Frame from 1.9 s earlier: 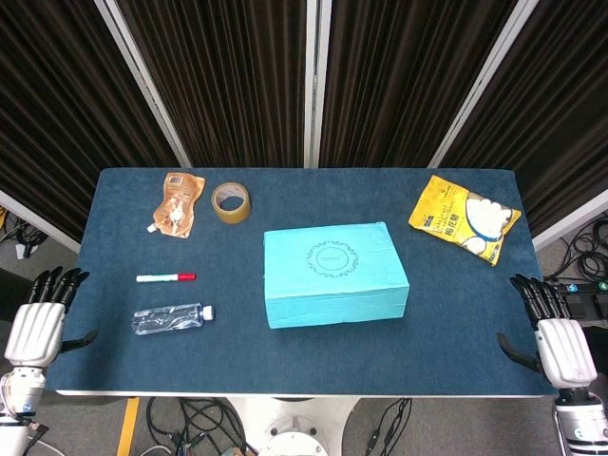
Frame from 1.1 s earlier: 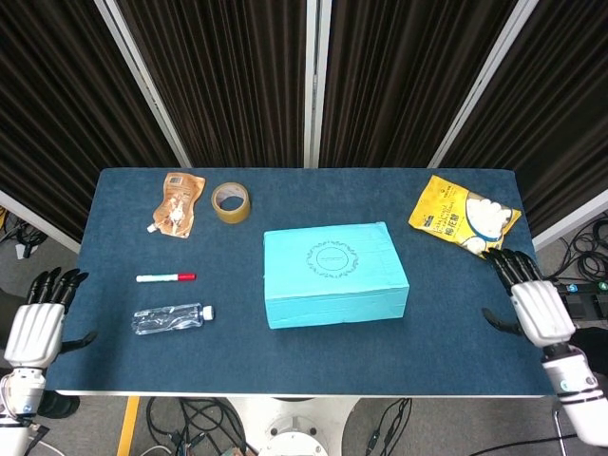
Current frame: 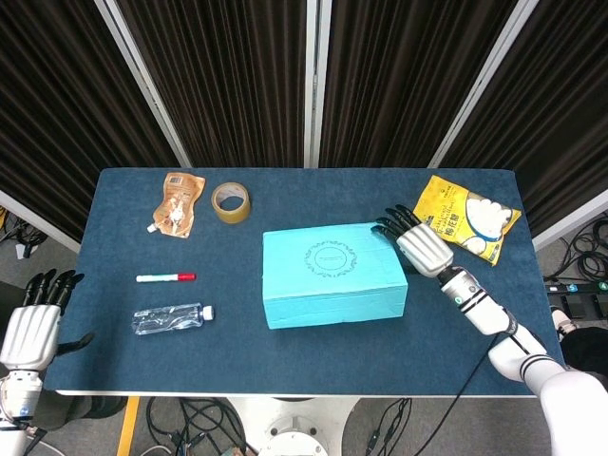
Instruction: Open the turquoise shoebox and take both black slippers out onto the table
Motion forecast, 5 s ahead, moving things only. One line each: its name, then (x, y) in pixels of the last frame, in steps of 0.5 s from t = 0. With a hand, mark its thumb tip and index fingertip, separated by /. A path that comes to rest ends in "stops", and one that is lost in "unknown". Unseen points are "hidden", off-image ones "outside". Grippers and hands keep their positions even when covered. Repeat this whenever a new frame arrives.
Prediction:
turquoise shoebox: (333, 275) (317, 277) (313, 272) (319, 246) (316, 238) (316, 246) stops
black slipper: hidden hidden (313, 272) (313, 272) (310, 272) (313, 272) (312, 271) (309, 267) (307, 268) (294, 320) (278, 364)
right robot hand: (399, 267)/(371, 228) (389, 277)/(364, 246) (392, 265)/(378, 233) (376, 233)/(388, 223) (378, 238)/(390, 212) (403, 281)/(401, 228) (370, 299)/(349, 238) (322, 290)/(307, 238) (312, 289)/(294, 242) (313, 342)/(287, 295) (300, 379)/(262, 340)

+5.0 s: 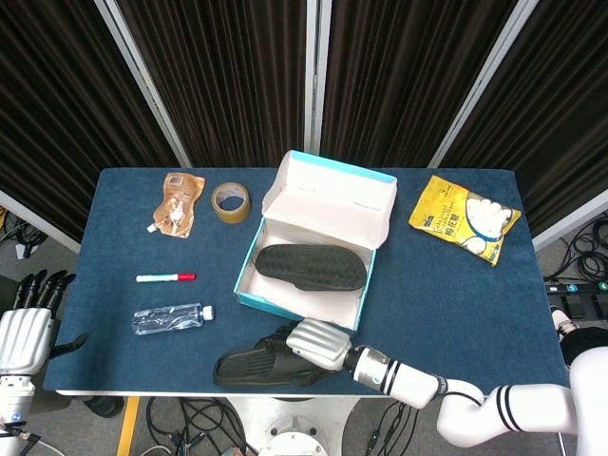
turquoise shoebox: (316, 243) (317, 241) (316, 239) (316, 239) (316, 239) (311, 237) (308, 236) (308, 236) (308, 236) (296, 237) (279, 237)
black slipper: (278, 364) (294, 354) (299, 353) (299, 353) (299, 353) (299, 353) (299, 353) (299, 353) (299, 353) (298, 355) (296, 357)
black slipper: (312, 266) (312, 265) (313, 263) (313, 263) (313, 264) (309, 259) (308, 245) (338, 225) (428, 231) (417, 258) (382, 290)
right robot hand: (300, 379)/(262, 340) (308, 371)/(261, 332) (340, 358)/(299, 304) (349, 303)/(313, 252) (326, 287)/(310, 259) (312, 278)/(304, 259) (307, 268)/(298, 252) (358, 252)/(341, 230) (452, 263)/(438, 230) (438, 284)/(428, 251) (412, 318)/(398, 266)

